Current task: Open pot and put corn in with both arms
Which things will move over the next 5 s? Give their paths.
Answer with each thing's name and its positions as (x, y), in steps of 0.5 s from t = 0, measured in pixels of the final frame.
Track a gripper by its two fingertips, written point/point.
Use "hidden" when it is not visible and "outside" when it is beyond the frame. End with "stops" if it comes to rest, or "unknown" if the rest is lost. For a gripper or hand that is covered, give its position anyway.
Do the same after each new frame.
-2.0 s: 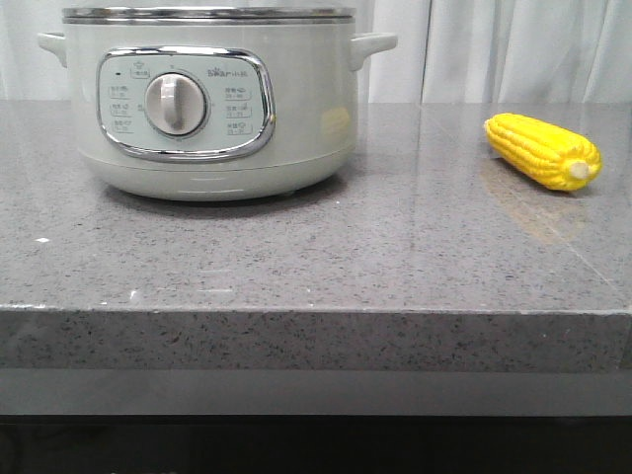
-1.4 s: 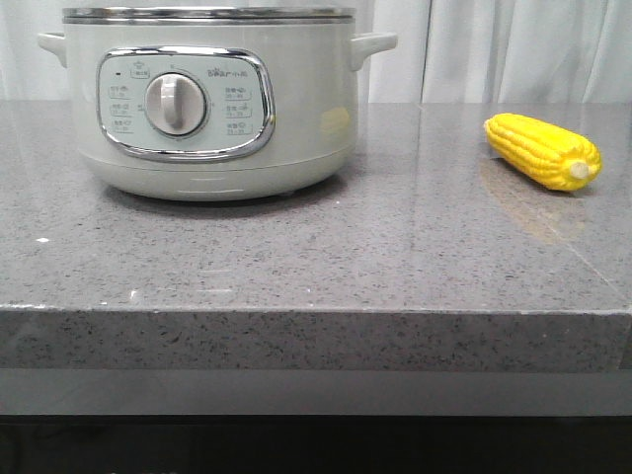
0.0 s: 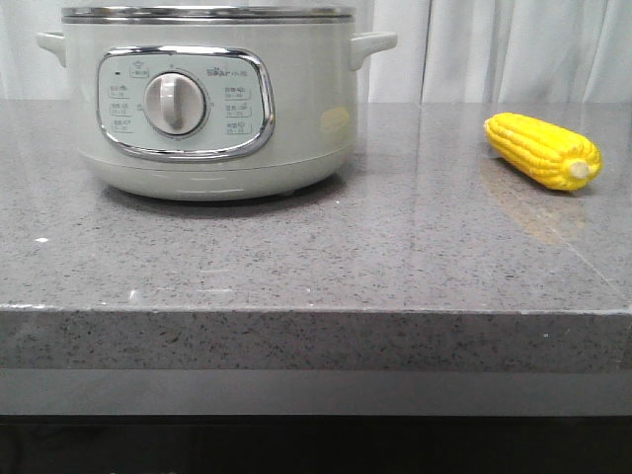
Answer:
robot's right gripper: outside outside outside outside outside outside outside outside outside (529, 74)/(599, 68) (506, 150)/(570, 144)

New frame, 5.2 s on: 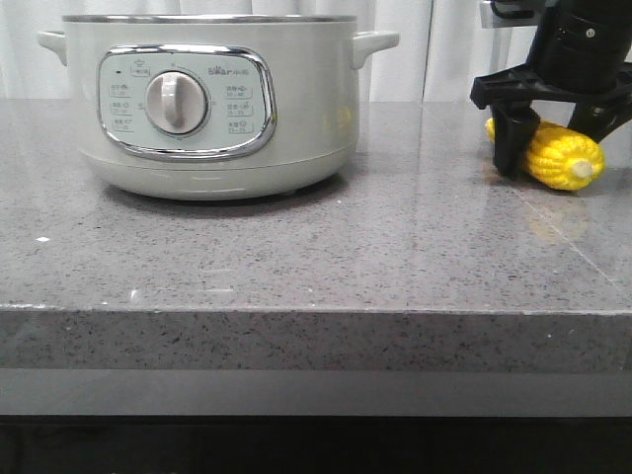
yellow corn cob: (545, 152) (541, 51) (426, 36) (311, 21) (243, 12) hidden hidden hidden hidden hidden hidden
robot's right gripper: (511, 155)/(564, 150) (513, 68)/(556, 64) outside outside (212, 2)/(264, 5) outside outside outside outside stops

